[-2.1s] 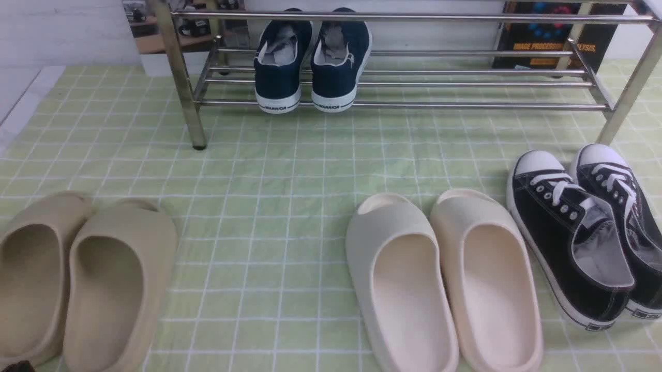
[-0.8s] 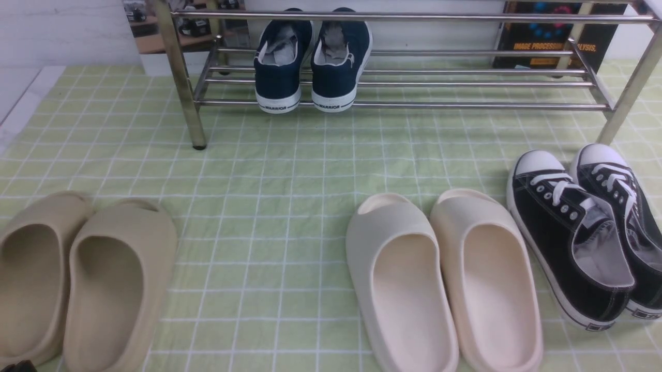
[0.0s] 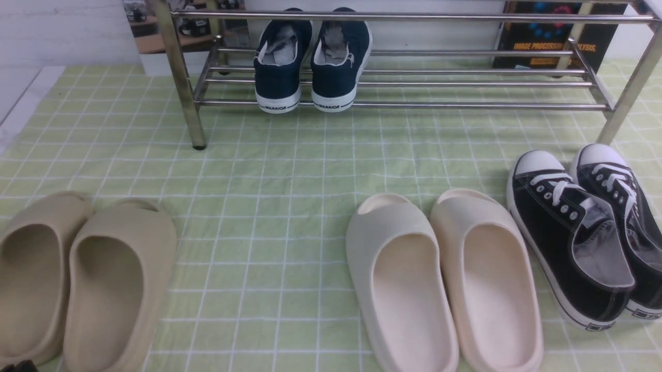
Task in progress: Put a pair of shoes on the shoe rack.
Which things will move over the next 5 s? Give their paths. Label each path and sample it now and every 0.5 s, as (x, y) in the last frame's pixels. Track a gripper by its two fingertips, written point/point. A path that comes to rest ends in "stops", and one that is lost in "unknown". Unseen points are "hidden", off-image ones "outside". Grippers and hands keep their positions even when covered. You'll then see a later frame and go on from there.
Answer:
black canvas sneaker: (569, 240) (569, 240) (569, 240) (569, 241) (569, 241) (570, 240) (576, 160) (529, 116) (493, 80) (485, 76) (477, 73)
robot's right gripper: outside (594, 233)/(597, 232) (556, 273)/(590, 259) (570, 272)/(588, 265) (565, 304)/(599, 291) (574, 294)/(576, 293) (569, 202)/(570, 201) (520, 157)/(521, 156) (487, 110)/(488, 109) (483, 114)/(484, 113) (476, 107)/(477, 106)

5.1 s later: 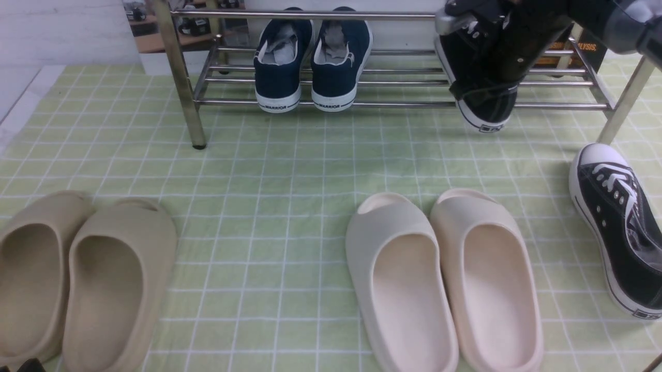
black canvas sneaker: (623, 229) (623, 229) (623, 229) (623, 229) (623, 229) (622, 229) (621, 228) (617, 223) (610, 166) (603, 109) (600, 118)
robot's right gripper: (473, 99)/(474, 99) (465, 91)/(474, 86) (487, 82)/(515, 70) (489, 138)/(497, 134) (492, 112)/(510, 105) (589, 179)/(621, 169) (603, 266)/(636, 256) (606, 283)/(613, 281) (630, 218)/(637, 216) (592, 172)/(599, 169) (591, 182)/(598, 180)

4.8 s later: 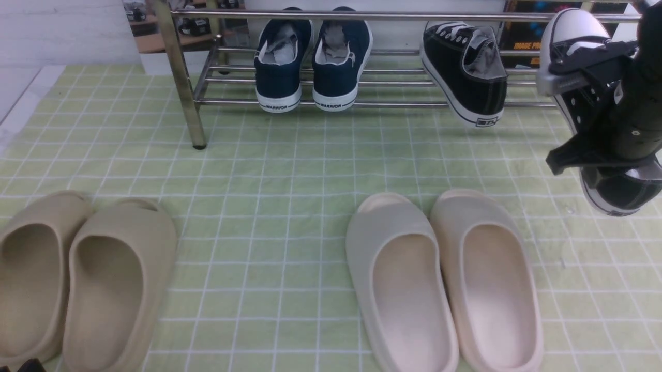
black canvas sneaker: (601, 112) (598, 128) (577, 129) (560, 108) (543, 88) (530, 75) (530, 76) (527, 77) (525, 72) stops
robot's right gripper: (586, 180)/(593, 178) (597, 184)/(604, 182) (574, 185)/(580, 183) (570, 156)/(576, 154) (530, 125)/(535, 123) (518, 117)/(523, 115) (534, 74)/(568, 61) (583, 151)/(583, 151) (546, 128)/(546, 128) (547, 110)/(547, 110) (642, 58)/(643, 57)

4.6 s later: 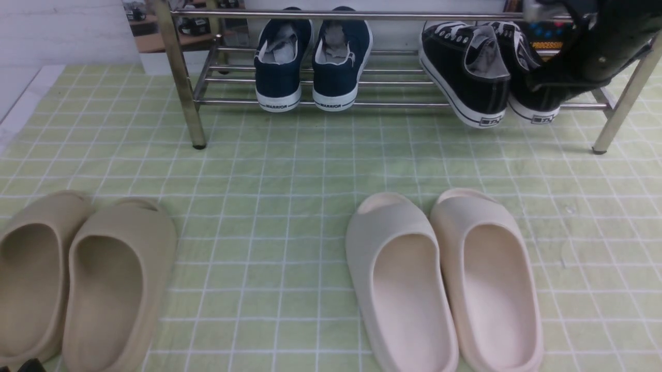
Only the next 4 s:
robot's right gripper: (558, 96)/(559, 96) (658, 55)/(659, 55) outside outside outside outside outside stops

